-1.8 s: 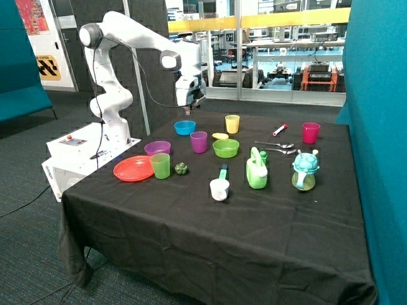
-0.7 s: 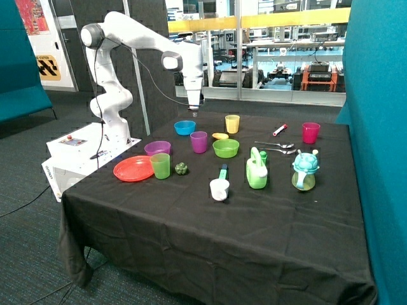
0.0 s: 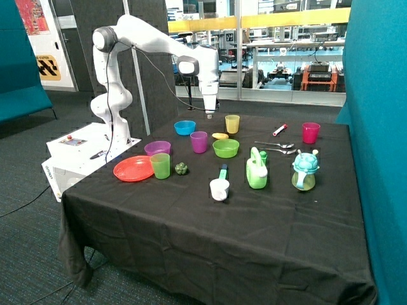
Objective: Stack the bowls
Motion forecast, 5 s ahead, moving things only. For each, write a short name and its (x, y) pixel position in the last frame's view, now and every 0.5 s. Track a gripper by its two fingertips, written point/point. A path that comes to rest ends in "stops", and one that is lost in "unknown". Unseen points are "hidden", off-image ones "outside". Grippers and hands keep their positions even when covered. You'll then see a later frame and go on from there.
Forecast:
green bowl: (226, 148) (226, 148) (226, 148) (226, 148) (226, 148) (226, 148) (226, 148) (226, 148) (225, 147) (222, 140) (218, 131)
gripper: (209, 117)/(209, 115) (216, 124)/(216, 121) (220, 129)/(220, 127) (222, 134)/(222, 131) (224, 139)/(224, 136) (225, 142)/(225, 140) (227, 144)/(227, 142) (227, 144)/(227, 143) (226, 142)/(226, 142) (224, 133)/(223, 133) (217, 125)/(217, 124)

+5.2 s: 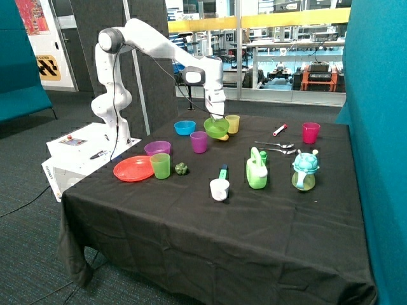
green bowl: (216, 128) (209, 124) (202, 120) (195, 117) (189, 116) (186, 116) (185, 119) (184, 119) (184, 119) (185, 122) (186, 124)
gripper: (214, 122)/(214, 122) (207, 117)/(206, 117) (198, 115)/(198, 114) (190, 113)/(190, 113) (184, 112)/(183, 112) (180, 113)/(180, 113) (179, 116)/(179, 116) (178, 115)/(178, 115) (179, 116)/(178, 116) (179, 118)/(178, 118) (181, 120)/(180, 120)

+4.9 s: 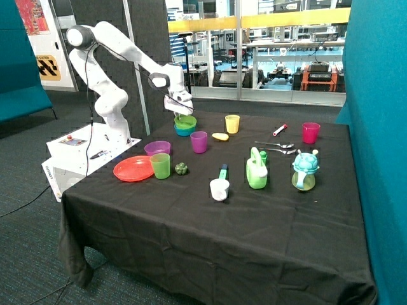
green bowl: (186, 123) (189, 125) (190, 125) (191, 125) (193, 127) (196, 128) stops
blue bowl: (185, 129) (189, 130) (189, 130) (190, 130) (193, 130) (195, 131) stops
gripper: (180, 120)/(179, 120) (184, 121)/(184, 121) (185, 121)/(185, 121) (185, 121)/(185, 121) (187, 121)/(187, 121) (192, 122)/(191, 122) (193, 121)/(192, 121) (195, 117)/(190, 116) (196, 118)/(190, 114) (193, 119)/(187, 114) (187, 119)/(183, 115)

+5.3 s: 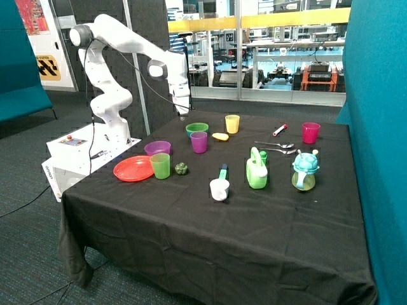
gripper: (182, 119)/(180, 116) (175, 122)/(174, 119) (170, 126)/(169, 123) (165, 131)/(165, 127) (161, 134)/(161, 130) (159, 137)/(158, 133) (156, 140)/(156, 137) (156, 143)/(156, 139) (157, 145)/(156, 141) (157, 147)/(156, 143) (158, 146)/(158, 145)

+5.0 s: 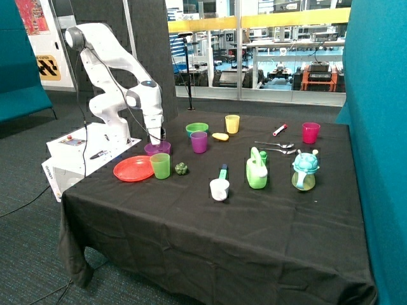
purple bowl: (158, 149) (158, 150) (161, 148) (163, 146) (168, 139) (173, 132) (178, 125) (183, 121) (188, 116) (192, 113) (195, 115)
gripper: (158, 146)/(158, 145) (158, 146)/(158, 145) (159, 145)/(159, 145) (162, 140)/(162, 140) (165, 135)/(165, 135) (170, 126)/(170, 126) (176, 118)/(176, 118) (181, 113)/(181, 113) (184, 110)/(184, 110) (187, 108)/(187, 108) (190, 109)/(190, 109)

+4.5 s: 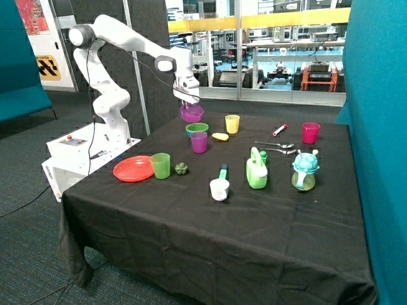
purple bowl: (192, 113) (195, 115) (198, 117) (199, 120) (199, 122) (199, 123) (198, 124) (198, 127) stops
gripper: (187, 109)/(187, 108) (190, 109)/(190, 109) (192, 112)/(192, 112) (194, 116)/(194, 115) (195, 118)/(194, 118) (194, 120)/(194, 119) (194, 120)/(193, 120) (194, 122)/(193, 121) (195, 122)/(192, 121) (195, 121)/(191, 118) (191, 120)/(187, 116)

